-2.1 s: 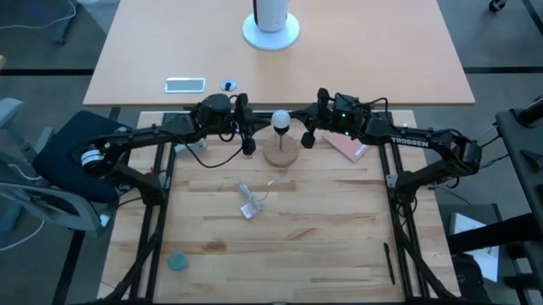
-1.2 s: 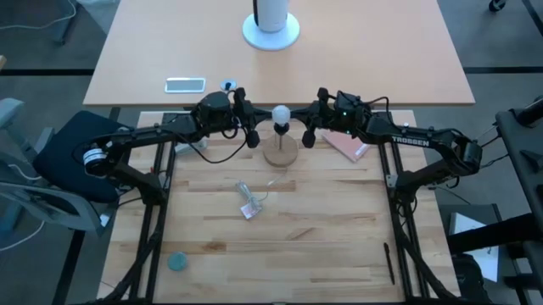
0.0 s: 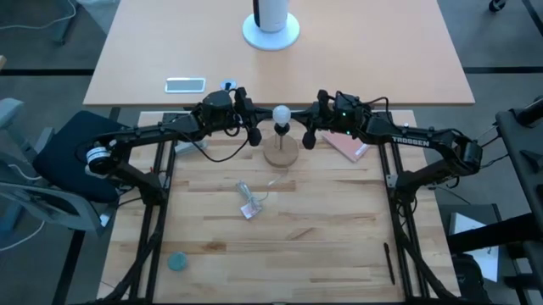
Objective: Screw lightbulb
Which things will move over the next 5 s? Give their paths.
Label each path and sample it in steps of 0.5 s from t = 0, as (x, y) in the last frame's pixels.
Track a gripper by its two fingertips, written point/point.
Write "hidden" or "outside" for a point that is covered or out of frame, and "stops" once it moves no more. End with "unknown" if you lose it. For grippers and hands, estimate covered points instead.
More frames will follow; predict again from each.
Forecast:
white light bulb: (282, 116) (281, 117) (279, 119) (278, 119) (283, 119) (283, 117) (284, 135) (299, 173) (318, 195) (312, 207) (306, 218)
robot's left gripper: (273, 114)/(273, 114) (273, 112)/(273, 112) (271, 112)/(271, 112) (265, 123)/(265, 123) (274, 121)/(274, 121) (274, 118)/(274, 118) (275, 116)/(275, 116) (275, 116)/(275, 116) (272, 124)/(272, 124) (280, 166)/(280, 166) (290, 214)/(290, 214)
robot's right gripper: (290, 117)/(290, 117) (289, 120)/(289, 120) (289, 120)/(290, 120) (292, 115)/(292, 115) (290, 116)/(290, 116) (290, 115)/(290, 114) (290, 115)/(290, 115) (291, 117)/(291, 116) (321, 146)/(321, 145) (347, 185)/(347, 185) (340, 217)/(340, 217)

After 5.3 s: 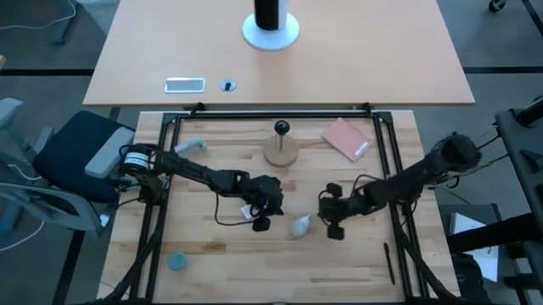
white light bulb: (302, 225) (293, 215) (288, 204) (287, 193) (290, 182) (293, 180) (289, 147) (287, 124) (284, 110) (283, 113) (282, 115)
robot's left gripper: (283, 214)/(283, 214) (283, 218)/(283, 218) (282, 211)/(282, 211) (287, 203)/(287, 203) (291, 187)/(291, 187) (291, 172)/(291, 172) (281, 151)/(281, 151) (266, 119)/(266, 119) (269, 96)/(269, 96) (281, 101)/(281, 101) (284, 113)/(284, 113)
robot's right gripper: (318, 216)/(318, 215) (302, 223)/(301, 217) (297, 208)/(297, 195) (294, 192)/(297, 180) (294, 189)/(297, 180) (298, 186)/(298, 180) (291, 154)/(291, 147) (284, 123)/(284, 117) (277, 115)/(276, 109) (276, 121)/(275, 115) (276, 123)/(275, 118)

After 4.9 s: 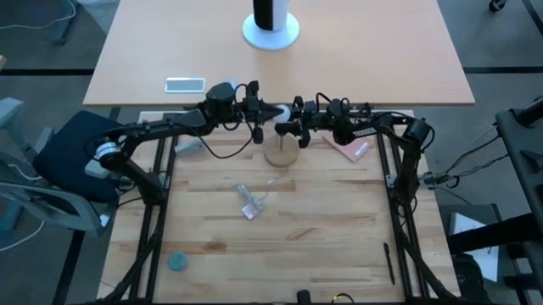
robot's right gripper: (276, 123)/(275, 118) (277, 127)/(275, 117) (277, 127)/(275, 117) (282, 129)/(282, 118) (292, 118)/(294, 108) (287, 111)/(288, 108) (286, 116)/(286, 116) stops

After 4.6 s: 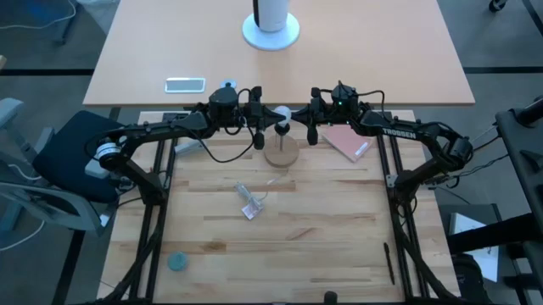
robot's left gripper: (285, 117)/(285, 117) (285, 117)/(285, 117) (284, 116)/(284, 116) (277, 121)/(277, 121) (274, 119)/(274, 119) (273, 117)/(273, 117) (273, 117)/(273, 117) (270, 118)/(270, 118) (275, 122)/(275, 122) stops

